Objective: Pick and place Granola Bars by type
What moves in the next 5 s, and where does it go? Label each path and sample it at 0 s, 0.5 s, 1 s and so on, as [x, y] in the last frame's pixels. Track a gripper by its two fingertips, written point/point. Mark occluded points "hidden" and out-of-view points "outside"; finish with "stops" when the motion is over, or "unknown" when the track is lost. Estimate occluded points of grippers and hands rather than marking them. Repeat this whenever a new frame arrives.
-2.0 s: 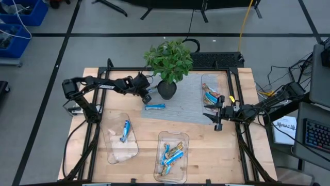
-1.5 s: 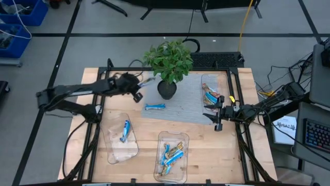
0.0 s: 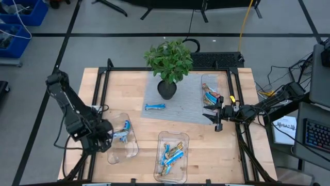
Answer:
blue granola bar: [155, 107] [155, 107] [155, 107] [155, 107] [155, 107] [155, 107] [155, 107] [155, 107] [155, 106] [155, 105] [144, 105]
robot's left gripper: [112, 137]/[112, 138] [107, 132]/[107, 132] [113, 125]/[115, 129] [122, 109]/[124, 111] [134, 104]/[134, 105] [142, 91]/[142, 92] [150, 92]/[152, 98] [151, 101]/[153, 107] [150, 104]/[151, 108] [150, 106]/[150, 106] [142, 106]/[143, 106]

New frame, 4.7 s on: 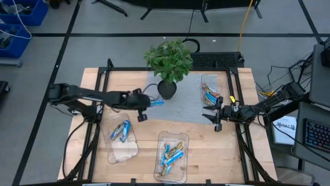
blue granola bar: [154, 104] [139, 106] [127, 111] [125, 120] [123, 129] [122, 133] stops
robot's left gripper: [150, 105]/[150, 105] [137, 109]/[137, 109] [125, 115]/[125, 115] [117, 132]/[117, 132] [112, 141]/[112, 141] [117, 136]/[119, 139] [126, 115]/[128, 120] [125, 107]/[127, 111] [125, 105]/[126, 110] stops
robot's right gripper: [203, 114]/[203, 108] [203, 114]/[203, 108] [202, 114]/[203, 109] [202, 115]/[203, 109] [202, 115]/[203, 109] [202, 115]/[203, 109] [203, 115]/[203, 110] [204, 115]/[204, 109] [205, 118]/[205, 112] [209, 116]/[209, 110] [211, 124]/[209, 118]

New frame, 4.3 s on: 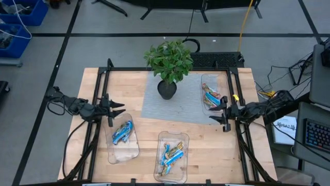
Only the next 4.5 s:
robot's right gripper: [208, 116]/[208, 110] [209, 117]/[208, 111] [210, 120]/[209, 114] [210, 123]/[208, 117] [211, 128]/[209, 122] stops

